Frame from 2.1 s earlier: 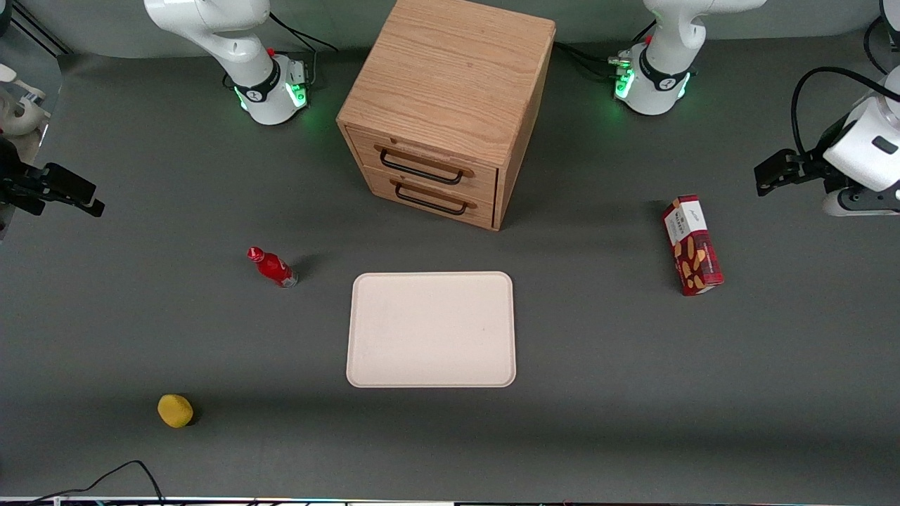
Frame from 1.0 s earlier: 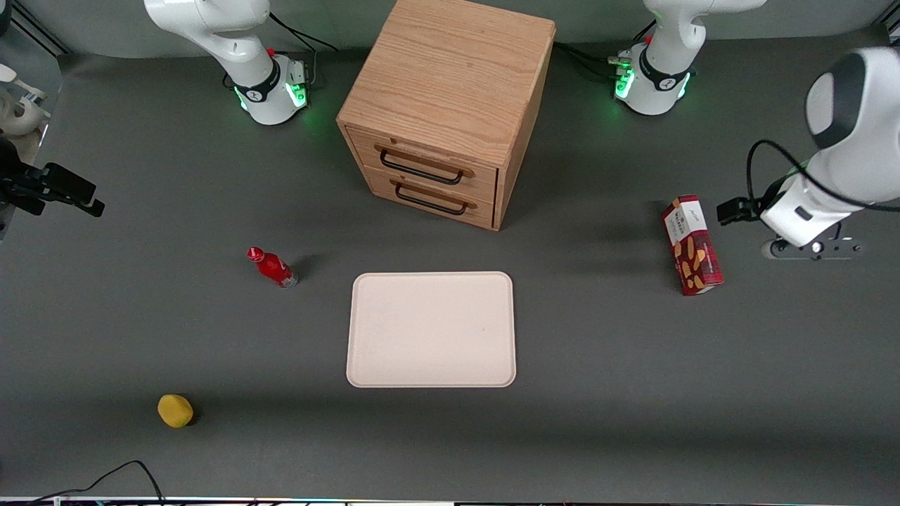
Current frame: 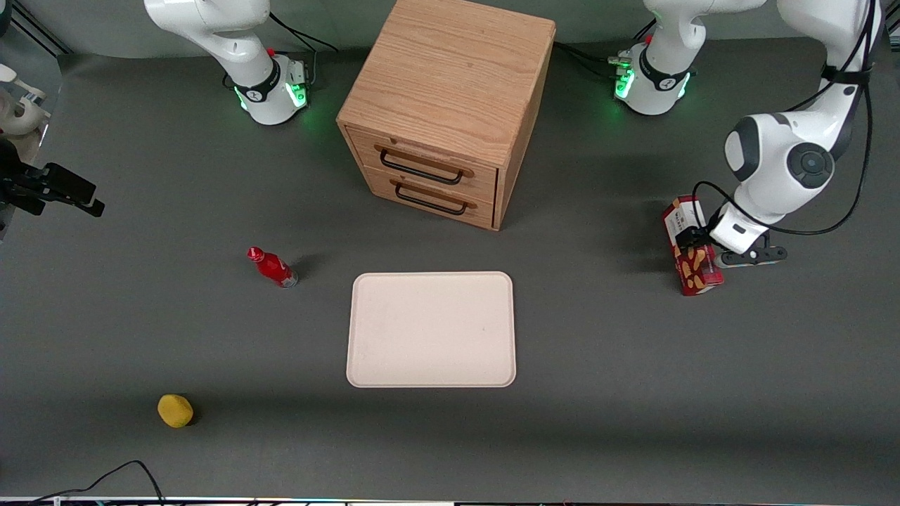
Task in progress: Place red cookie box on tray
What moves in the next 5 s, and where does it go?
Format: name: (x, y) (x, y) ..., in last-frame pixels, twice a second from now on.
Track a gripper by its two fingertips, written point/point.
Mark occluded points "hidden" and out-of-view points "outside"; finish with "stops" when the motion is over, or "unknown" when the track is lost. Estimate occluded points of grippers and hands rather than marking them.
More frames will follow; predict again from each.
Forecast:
red cookie box: (693, 246) (692, 246) (691, 247) (712, 210) (716, 169) (626, 205) (535, 242) (504, 278) (484, 310) (475, 309) (471, 306)
gripper: (683, 249)/(720, 244) (679, 252)/(700, 250) (684, 253)/(695, 252) (700, 225)/(713, 225) (720, 165)/(737, 164) (625, 188)/(641, 185) (520, 248)/(535, 243) (485, 289)/(499, 284) (481, 317)/(493, 312) (472, 316)/(483, 313) (468, 317)/(481, 312)

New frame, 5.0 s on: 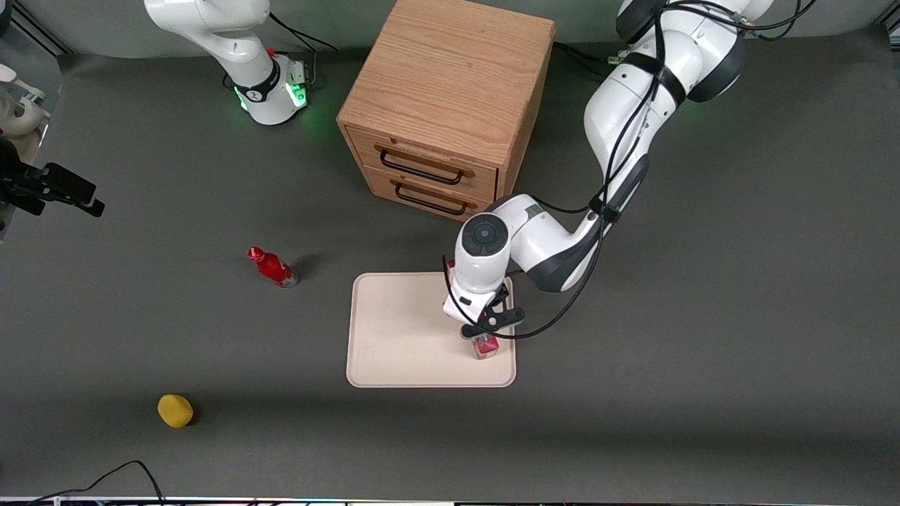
gripper: (469, 316)/(481, 312) (464, 319)/(488, 311) (461, 321)/(498, 309) (466, 313)/(505, 301) (474, 303)/(515, 291) (500, 276)/(548, 267) (508, 281)/(556, 270) (496, 284)/(544, 275) (523, 270)/(575, 260) (578, 232)/(635, 224) (630, 213)/(689, 206)

